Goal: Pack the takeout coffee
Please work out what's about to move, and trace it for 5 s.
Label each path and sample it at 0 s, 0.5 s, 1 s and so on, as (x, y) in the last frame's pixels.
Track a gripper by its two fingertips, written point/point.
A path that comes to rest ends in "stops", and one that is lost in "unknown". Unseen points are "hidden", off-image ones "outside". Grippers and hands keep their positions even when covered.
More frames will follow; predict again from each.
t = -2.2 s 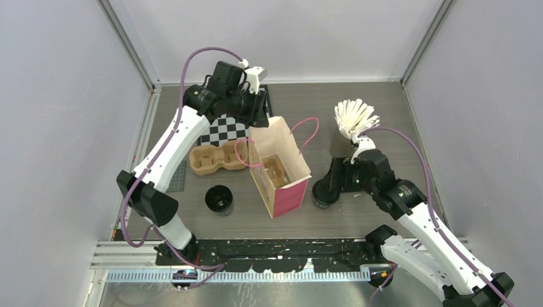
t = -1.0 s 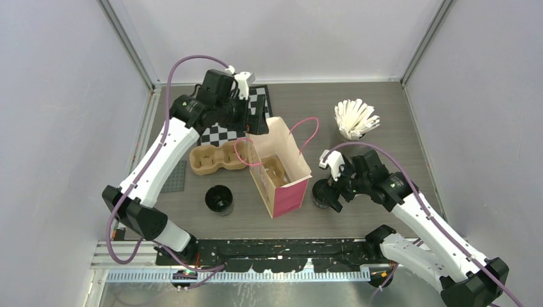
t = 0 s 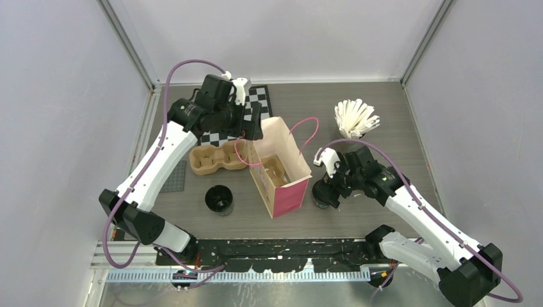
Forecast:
black lidded coffee cup: (325, 193) (325, 193) (325, 193) (325, 193) (326, 192) (327, 191) (327, 191) (330, 194) (335, 188) (345, 174) (346, 156)
robot's left gripper: (237, 131)/(262, 136) (233, 128)/(259, 133) (227, 126)/(254, 131) (229, 127)/(255, 131) (230, 128)/(256, 132) (232, 129)/(258, 134) (231, 130)/(256, 134) (229, 130)/(255, 132) (243, 123)/(265, 127) (259, 122)/(265, 124) (271, 131)/(271, 131)
robot's right gripper: (323, 198)/(335, 177) (320, 196)/(333, 175) (320, 198)/(332, 177) (321, 196)/(334, 175) (323, 196)/(335, 174) (323, 196)/(336, 175) (323, 195)/(336, 176) (324, 196)/(337, 178) (331, 199)/(344, 181) (343, 177)/(361, 159) (354, 153)/(374, 132)

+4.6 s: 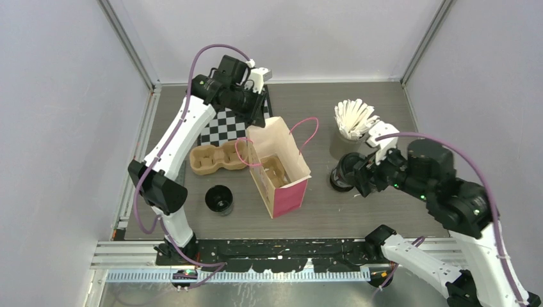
paper bag with pink handles: (279, 167) (288, 170) (293, 164) (287, 164) (283, 164) stops
black lidded coffee cup: (347, 171) (345, 154) (343, 226) (335, 228) (331, 229) (330, 230) (330, 230) (330, 230) hidden hidden hidden
brown cardboard cup carrier: (275, 174) (285, 181) hidden hidden hidden hidden hidden hidden hidden hidden hidden
robot's left gripper: (261, 124)/(265, 125) (272, 131)/(272, 131) (262, 133)/(263, 133) (253, 137)/(255, 137) (247, 133)/(249, 133) (237, 133)/(254, 132) (214, 137)/(241, 139) (204, 138)/(233, 141) (202, 137)/(231, 141) stops
robot's right gripper: (347, 174)/(366, 156) (351, 151)/(371, 130) (340, 153)/(364, 138) (348, 167)/(371, 167) (340, 193)/(354, 173) (356, 230)/(357, 204) (351, 226)/(350, 202) (334, 233)/(328, 208) (329, 245)/(321, 223) (330, 247)/(323, 229) (327, 238)/(325, 233)

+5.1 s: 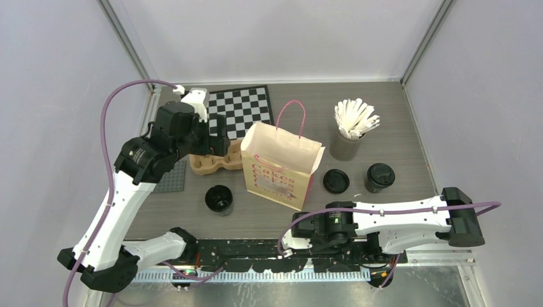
black lidded coffee cup: hidden hidden hidden hidden (340, 206) (338, 210) (336, 214) (335, 211) (321, 211) (281, 213) (255, 207)
robot's left gripper: (199, 138)/(229, 141) (198, 143)/(227, 147) (198, 145)/(228, 148) (199, 147)/(228, 150) (203, 149)/(231, 152) (202, 151)/(230, 153) (202, 154)/(229, 154) (201, 155)/(227, 154) (201, 154)/(225, 154) (208, 177)/(227, 174) (223, 200)/(237, 192)
robot's right gripper: (327, 238)/(325, 234) (308, 239)/(308, 239) (310, 229)/(309, 210) (343, 199)/(356, 177) (344, 203)/(360, 181) (340, 218)/(344, 192) (337, 219)/(339, 194) (335, 216)/(336, 195) (326, 211)/(327, 190) (285, 233)/(282, 212) (248, 212)/(250, 190)

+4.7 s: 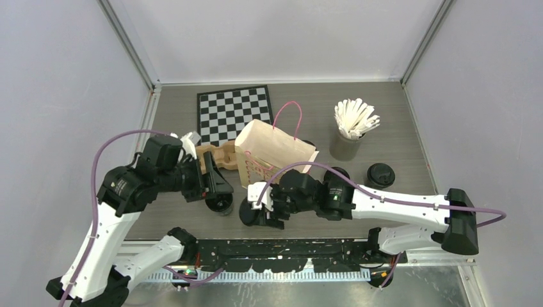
black lidded coffee cup: (257, 214) (253, 201) (250, 190) (252, 186) (251, 183) (250, 180) (250, 177) (250, 175) (251, 183) (253, 203) (257, 218)
robot's left gripper: (216, 194)/(232, 188) (226, 198)/(238, 189) (227, 194)/(239, 183) (228, 188)/(237, 174) (232, 185)/(237, 169) (228, 186)/(233, 168) (231, 183)/(234, 166) (233, 174)/(232, 168) (234, 178)/(235, 174) (241, 192)/(244, 190) (246, 208)/(249, 207)
robot's right gripper: (260, 222)/(260, 200) (245, 210)/(249, 186) (246, 203)/(253, 179) (250, 200)/(258, 176) (247, 195)/(256, 172) (247, 195)/(256, 171) (246, 192)/(256, 168) (243, 189)/(255, 165) (254, 202)/(266, 175) (285, 204)/(300, 179) (296, 191)/(317, 171)

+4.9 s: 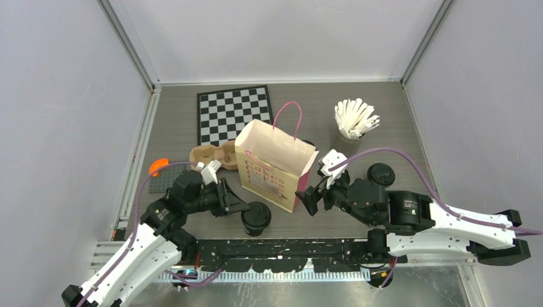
black lidded coffee cup: (256, 218) (259, 222) (261, 226) hidden hidden hidden hidden hidden hidden hidden (279, 229)
robot's left gripper: (246, 207)/(249, 206) (249, 212)/(252, 211) (243, 210)/(255, 208) (227, 185)/(244, 185) (181, 169)/(207, 164) (178, 174)/(205, 169) (177, 175)/(204, 171) (176, 176)/(203, 171) (175, 178)/(202, 173) (180, 171)/(209, 166) (199, 141)/(227, 135)
robot's right gripper: (296, 192)/(316, 172) (301, 187)/(324, 168) (293, 189)/(316, 170) (257, 222)/(275, 199) (244, 236)/(261, 212) (249, 235)/(266, 213) (252, 236)/(269, 213) (253, 235)/(269, 215) (254, 235)/(269, 215) (264, 239)/(277, 217) (275, 238)/(287, 215)

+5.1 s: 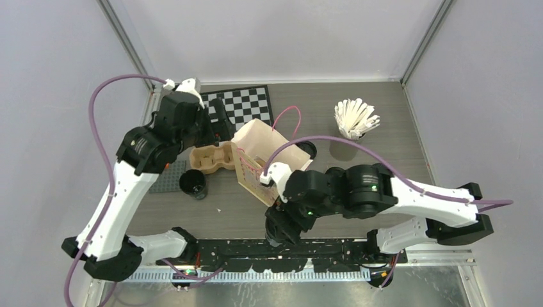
paper bag with pink handles: (269, 166) (269, 166) (288, 171) (304, 185) (303, 190) (300, 191) (300, 186) (300, 173) (297, 184) stops
black lidded coffee cup: (279, 229) (304, 187) (302, 148) (308, 170) (310, 183) (307, 190) (302, 181) (301, 175) hidden hidden hidden
brown cardboard cup carrier: (267, 175) (267, 175) (285, 180) (300, 194) (299, 197) (296, 198) (296, 192) (294, 177) hidden hidden hidden
robot's left gripper: (206, 134)/(234, 127) (233, 128)/(249, 127) (263, 137)/(263, 137) (278, 154)/(279, 154) (265, 153)/(279, 150) (259, 161)/(273, 161) (271, 161)/(272, 161) (267, 153)/(267, 153) (258, 157)/(268, 161) (250, 185)/(262, 189) (254, 181)/(264, 185)
robot's right gripper: (279, 235)/(292, 211) (306, 198)/(323, 174) (297, 155)/(321, 136) (302, 179)/(321, 158) (310, 191)/(326, 169) (304, 200)/(318, 178) (300, 194)/(313, 169) (298, 183)/(309, 157) (294, 204)/(301, 177) stops

